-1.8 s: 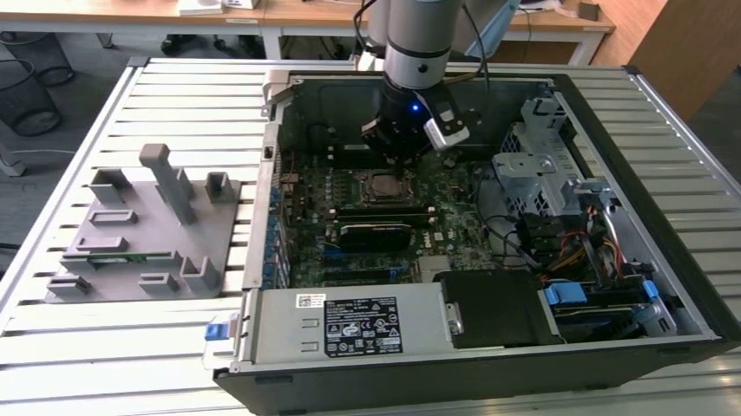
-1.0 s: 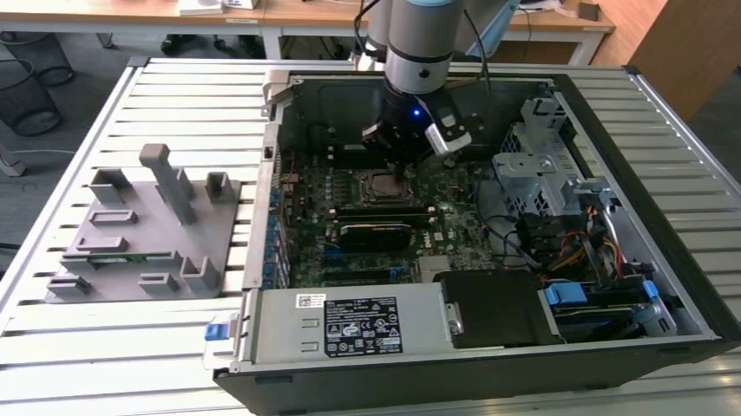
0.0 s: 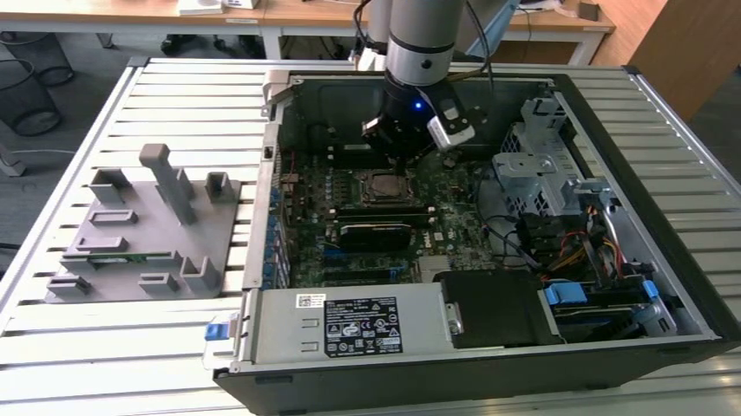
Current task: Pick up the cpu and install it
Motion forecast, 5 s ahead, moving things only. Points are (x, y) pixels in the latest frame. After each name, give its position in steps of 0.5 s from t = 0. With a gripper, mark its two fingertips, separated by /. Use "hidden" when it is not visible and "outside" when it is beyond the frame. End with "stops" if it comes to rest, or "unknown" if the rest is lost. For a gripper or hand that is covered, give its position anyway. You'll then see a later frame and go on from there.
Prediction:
gripper: (399, 182)/(398, 182) (399, 185)/(399, 185) (400, 190)/(400, 190) (401, 191)/(400, 191) (401, 191)/(401, 191) (402, 198)/(402, 198) (403, 202)/(402, 202) (401, 205)/(400, 205) (395, 208)/(394, 208) (389, 209)/(389, 209) (388, 210)/(387, 210)

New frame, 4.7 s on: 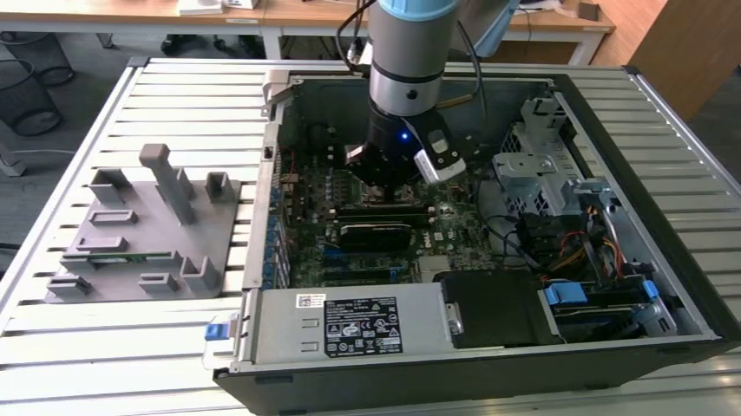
metal CPU socket lever: (401, 194) (399, 195) (397, 196) (395, 197) (394, 197) (393, 198) (391, 200) stops
gripper: (388, 210)/(388, 210) (388, 209)/(387, 210) (387, 213)/(386, 213) (383, 215)/(382, 215) (382, 213)/(382, 214) (381, 215)/(380, 215) (379, 217)/(378, 217) (375, 217)/(375, 217) (371, 218)/(371, 218) (368, 219)/(368, 219) (365, 220)/(364, 220)

